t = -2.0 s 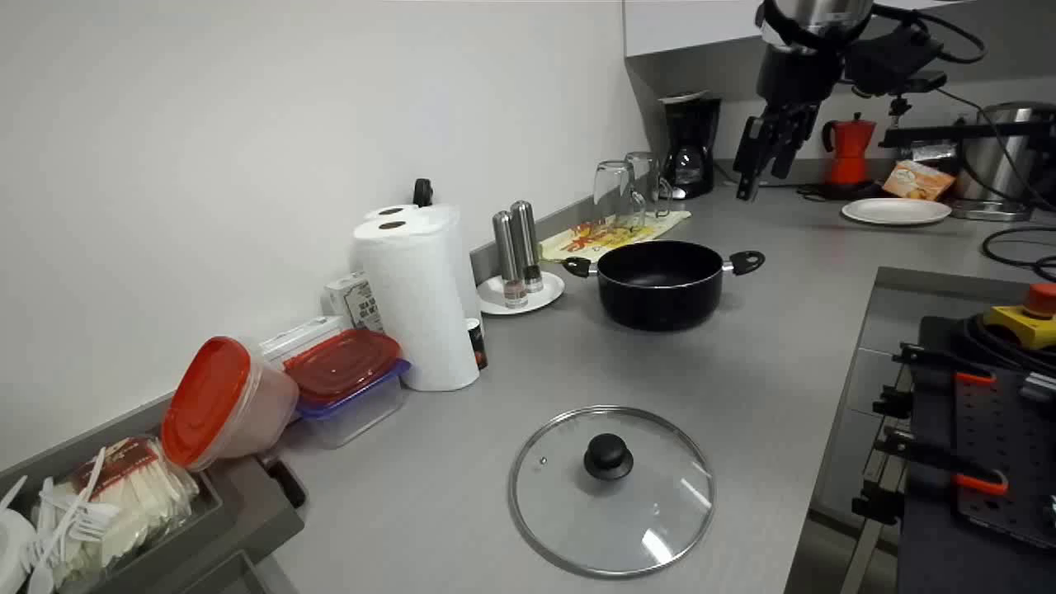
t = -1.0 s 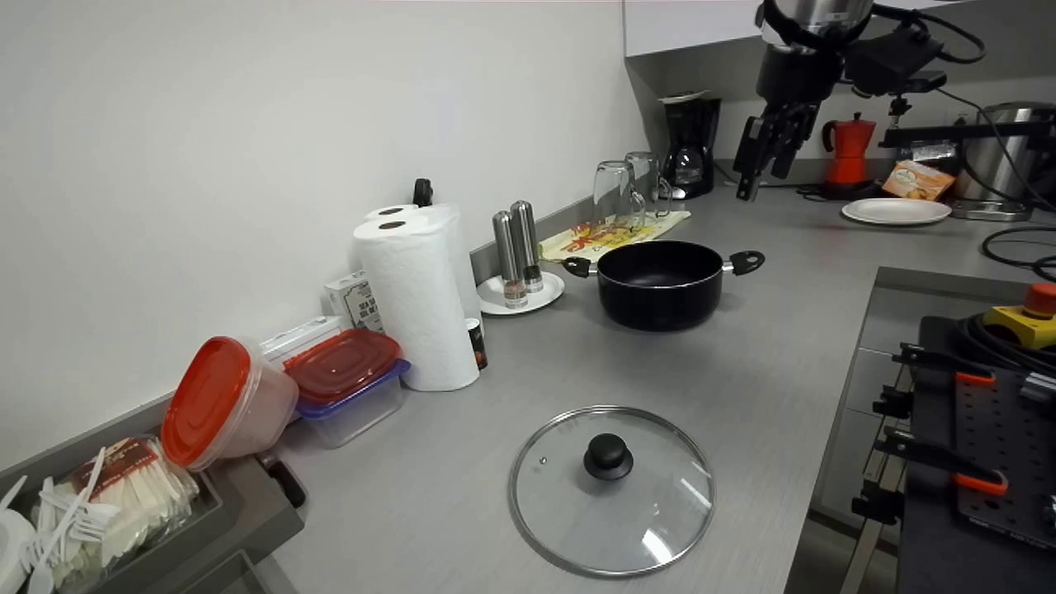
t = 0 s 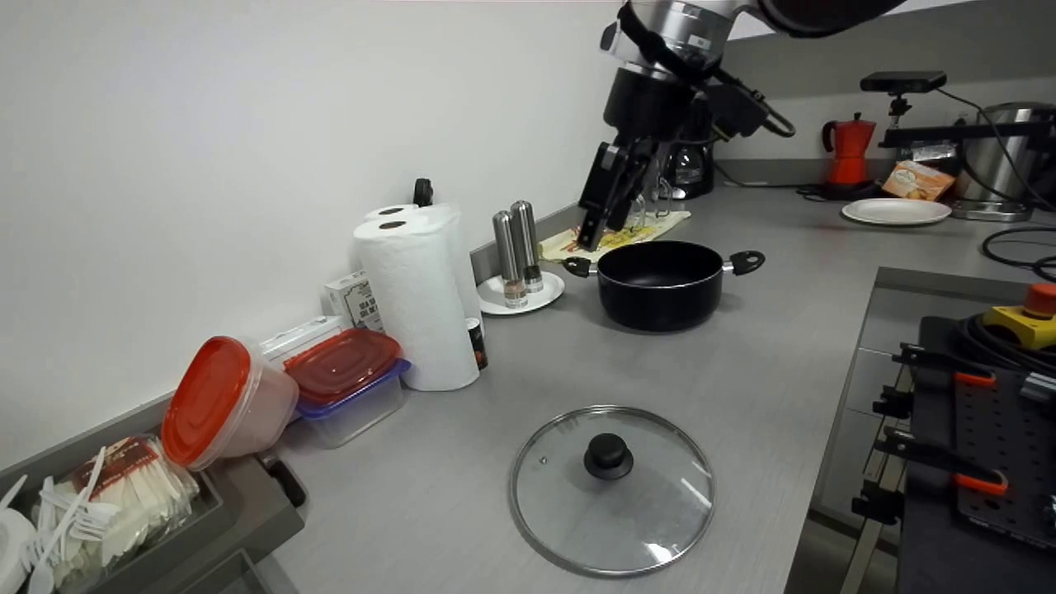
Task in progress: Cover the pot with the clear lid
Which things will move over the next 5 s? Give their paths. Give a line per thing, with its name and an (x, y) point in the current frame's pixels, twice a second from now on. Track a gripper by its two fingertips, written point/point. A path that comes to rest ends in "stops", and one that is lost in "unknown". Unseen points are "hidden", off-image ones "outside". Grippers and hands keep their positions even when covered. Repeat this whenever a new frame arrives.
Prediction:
gripper: (610, 228)/(585, 248) (554, 321)/(538, 358) (585, 410)/(601, 474) (591, 393)/(620, 452) (569, 374)/(590, 428) (570, 396)/(589, 450) (576, 400)/(595, 454) (595, 407)/(613, 460) (606, 424)/(625, 481) stops

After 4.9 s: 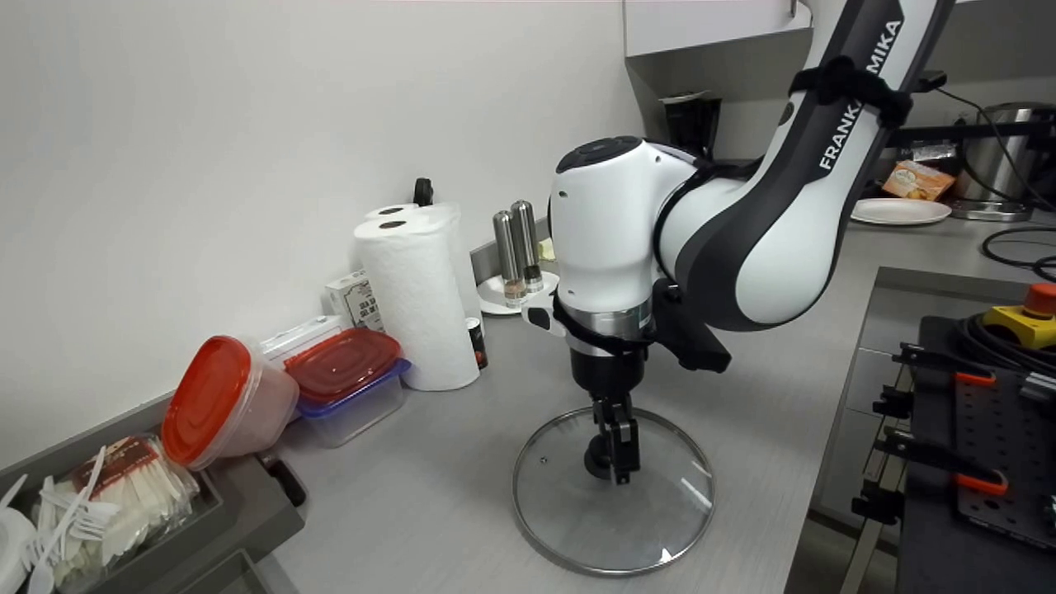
clear glass lid with black knob: (610, 490) (610, 490) (610, 492) (603, 488) (588, 479) (555, 449) (539, 403) (522, 331) (529, 267) (558, 216) (587, 165)
gripper: (601, 425)/(619, 481) (600, 432)/(616, 484) (600, 445)/(609, 475) (598, 445)/(607, 476) (581, 435)/(588, 464) (550, 408)/(553, 436) (538, 364)/(540, 389) (519, 292)/(516, 312) (519, 229)/(513, 244) (544, 172)/(536, 184) (584, 126)/(574, 137)

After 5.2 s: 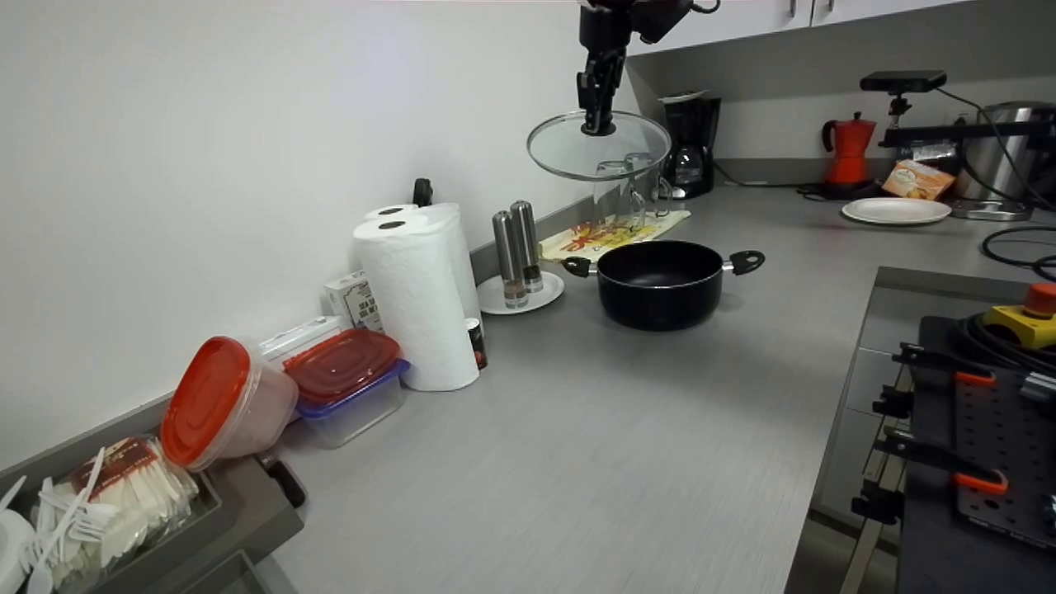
clear glass lid with black knob: (599, 145) (646, 162) (683, 190) (678, 212) (661, 225) (638, 233) (631, 238) (639, 244) (651, 251) (663, 258) (663, 258)
gripper: (603, 119)/(592, 131) (649, 137)/(637, 149) (686, 165)/(672, 178) (689, 187)/(674, 199) (668, 206)/(652, 216) (645, 209)/(628, 217) (637, 218)/(621, 227) (645, 219)/(629, 228) (657, 220)/(641, 229) (668, 234)/(653, 243) (669, 237)/(654, 246)

